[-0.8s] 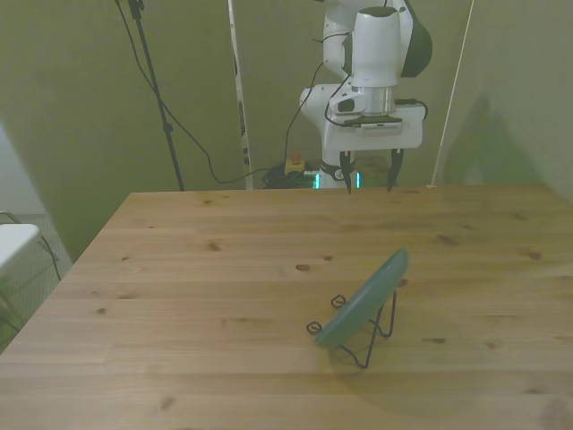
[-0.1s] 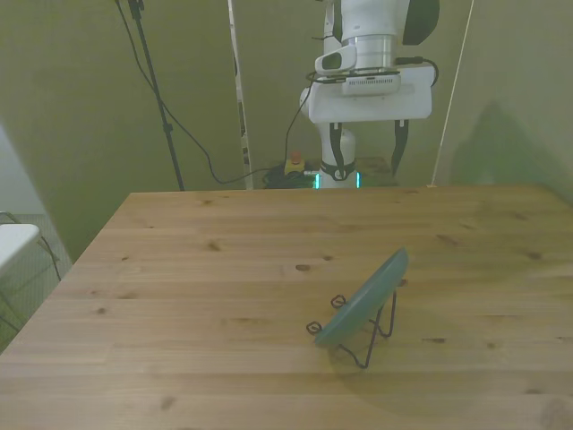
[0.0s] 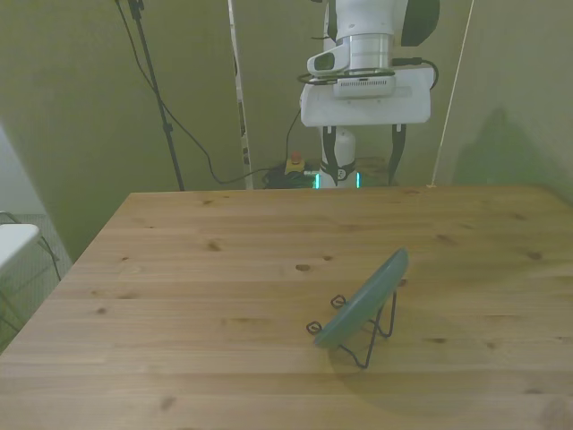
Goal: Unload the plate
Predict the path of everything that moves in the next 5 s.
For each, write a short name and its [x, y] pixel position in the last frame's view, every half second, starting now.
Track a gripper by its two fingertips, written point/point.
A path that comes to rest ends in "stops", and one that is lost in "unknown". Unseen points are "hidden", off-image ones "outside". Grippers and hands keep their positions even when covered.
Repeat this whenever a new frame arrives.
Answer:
teal plate: [363, 299] [363, 299] [363, 299] [363, 299] [363, 299] [363, 299] [363, 299] [360, 291] [357, 264] [386, 203] [441, 184]
black wire plate stand: [357, 329] [357, 329] [357, 329] [357, 329] [357, 329] [357, 329] [358, 329] [352, 327] [339, 323] stops
gripper: [339, 182]/[387, 182] [338, 192]/[396, 194] [357, 230]/[417, 232] [369, 252]/[431, 255] [377, 263]/[438, 266] [380, 259]/[442, 261] [393, 259]/[428, 259] [405, 259]/[414, 259] [414, 242]/[414, 242] [445, 157]/[445, 157] [507, 137]/[507, 137]

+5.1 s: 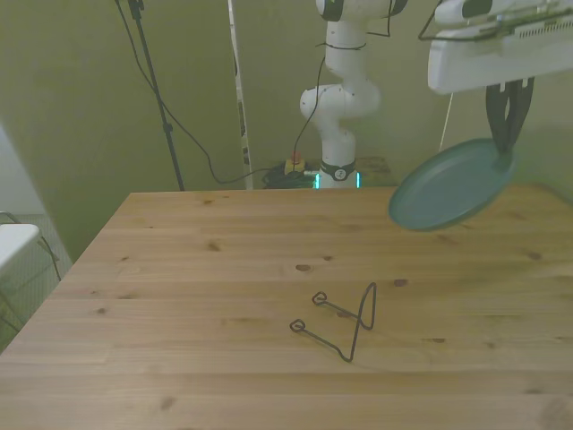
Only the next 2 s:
teal plate: [452, 185] [410, 245] [396, 257] [388, 266] [389, 268]
gripper: [503, 149]/[503, 148] [454, 223]/[454, 223] [438, 252]/[438, 252] stops

